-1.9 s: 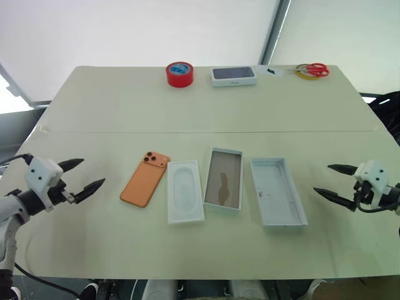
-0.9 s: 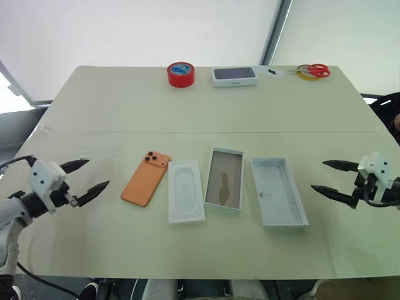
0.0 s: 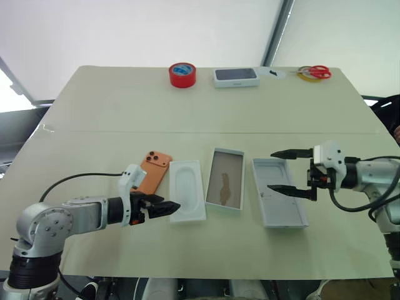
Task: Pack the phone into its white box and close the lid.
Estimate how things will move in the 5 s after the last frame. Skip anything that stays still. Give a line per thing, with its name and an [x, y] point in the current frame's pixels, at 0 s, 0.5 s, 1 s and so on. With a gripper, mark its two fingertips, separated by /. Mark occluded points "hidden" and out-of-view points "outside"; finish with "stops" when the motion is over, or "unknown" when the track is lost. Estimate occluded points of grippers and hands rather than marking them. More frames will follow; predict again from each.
white insert tray: [186, 191] [192, 190] [195, 193] [186, 176] [193, 163] [198, 153] [210, 161] [216, 167] stops
white box base with brown interior: [224, 180] [230, 181] [233, 181] [233, 181] [224, 174] [217, 171] stops
left gripper: [164, 199]/[181, 206] [187, 195]/[194, 194] [183, 196]/[185, 196] [174, 180]/[176, 179] [180, 170]/[182, 169] [185, 161]/[187, 160] [198, 167]/[200, 167] [198, 163]/[203, 163] [159, 144]/[172, 150] [145, 150]/[157, 162] [144, 149]/[157, 161]
right gripper: [270, 155]/[267, 186] [268, 152]/[264, 182] [267, 151]/[262, 182] [233, 187]/[231, 220] [223, 191]/[222, 207] [214, 193]/[214, 201] [247, 165]/[245, 185] [248, 154]/[244, 169] [226, 152]/[225, 153] [212, 179]/[212, 181] [206, 175]/[206, 176]

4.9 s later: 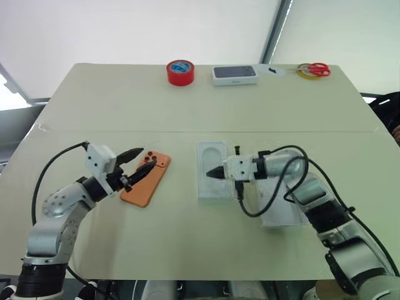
orange phone: [146, 179] [146, 179] [146, 179] [146, 179] [146, 179] [145, 179] [145, 177] [144, 176] [145, 175] [147, 172] [150, 168]
left gripper: [144, 149]/[157, 161] [144, 148]/[157, 160] [127, 156]/[139, 161] [123, 169]/[131, 171] [130, 174]/[137, 176] [137, 173]/[144, 175] [142, 174]/[147, 175] [147, 175]/[150, 174] [149, 175]/[152, 174] [151, 171]/[153, 170] [153, 168]/[156, 168]
right gripper: [206, 173]/[206, 175] [209, 180]/[209, 182] [191, 155]/[191, 157] [169, 163]/[169, 165] [158, 175]/[158, 178] [158, 176]/[158, 178] [158, 175]/[158, 178] [158, 175]/[158, 178] [170, 174]/[171, 182] [191, 173]/[193, 190] [204, 182]/[206, 200]

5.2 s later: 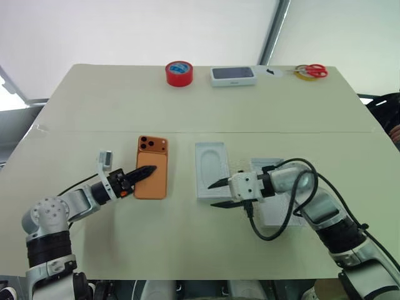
orange phone: [151, 167] [152, 167] [153, 161] [166, 143] [176, 147] [186, 152] [195, 158] [194, 161] [194, 161] [207, 168] [225, 182]
white insert tray: [214, 169] [214, 169] [206, 169] [193, 158] [194, 161] [194, 161] [194, 161] [194, 161] [194, 161] [207, 169] [226, 183]
white box base with brown interior: [214, 171] [214, 171] [206, 170] [193, 160] [194, 163] [194, 163] [194, 163] [194, 163] [194, 163] [207, 171] [226, 185]
white box lid with orange phone picture: [278, 193] [278, 193] [278, 193] [278, 193] [278, 193] [278, 193] [278, 193] [278, 193] [278, 193] [281, 194] [287, 196]
left gripper: [155, 167]/[157, 167] [156, 167]/[157, 166] [157, 162]/[159, 161] [169, 143]/[172, 142] [179, 147]/[181, 146] [186, 151]/[189, 149] [193, 155]/[197, 153] [182, 157]/[186, 156] [164, 156]/[166, 155] [189, 165]/[191, 164] [204, 178]/[206, 177]
right gripper: [208, 188]/[210, 204] [209, 191]/[211, 208] [205, 194]/[206, 197] [187, 178]/[186, 182] [205, 172]/[204, 191] [212, 161]/[210, 181] [219, 151]/[216, 171] [217, 151]/[214, 169] [217, 154]/[217, 156] [224, 169]/[224, 171] [244, 182]/[244, 184]

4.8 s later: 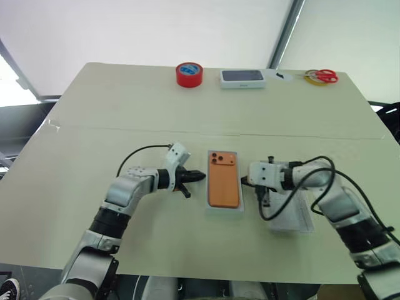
orange phone: [223, 179] [228, 187] [230, 192] stops
white insert tray: [224, 180] [229, 187] [231, 192] [229, 192] stops
white box base with brown interior: [224, 182] [229, 189] [231, 193] [229, 193] stops
white box lid with orange phone picture: [285, 196] [291, 196] [298, 196] [303, 195] [302, 194] [300, 190] [298, 187] [253, 149] [210, 126] [190, 181] [196, 186]
left gripper: [204, 176]/[206, 175] [204, 180]/[206, 180] [193, 174]/[198, 182] [169, 160]/[178, 181] [159, 162]/[166, 187] [162, 172]/[166, 200] [164, 178]/[167, 208] [168, 172]/[170, 186] [171, 167]/[172, 169] [163, 163]/[164, 164] [185, 187]/[186, 189]
right gripper: [241, 179]/[241, 181] [250, 186]/[250, 188] [262, 180]/[259, 192] [273, 180]/[267, 196] [278, 201]/[274, 204] [276, 194]/[274, 197] [274, 189]/[274, 191] [239, 147]/[239, 150] [202, 121]/[204, 124] [182, 174]/[185, 176] [189, 175]/[200, 185]

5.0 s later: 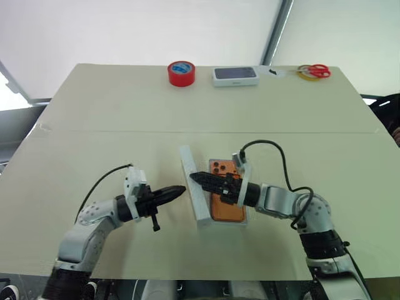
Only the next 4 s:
white box lid with orange phone picture: [196, 186] [214, 188] [212, 192] [221, 191] [230, 189] stops
left gripper: [185, 187]/[186, 189] [204, 178]/[205, 179] [191, 190]/[192, 192] [197, 187]/[198, 189] [207, 181]/[208, 183] [208, 169]/[209, 171] [212, 163]/[213, 165] [192, 170]/[198, 178] [138, 168]/[152, 183]
right gripper: [189, 175]/[200, 185] [236, 164]/[238, 166] [239, 167]/[240, 170] [242, 171]/[242, 173] [247, 172]/[247, 174] [250, 164]/[250, 166] [246, 167]/[246, 171] [250, 172]/[244, 184] [272, 151]/[260, 173]

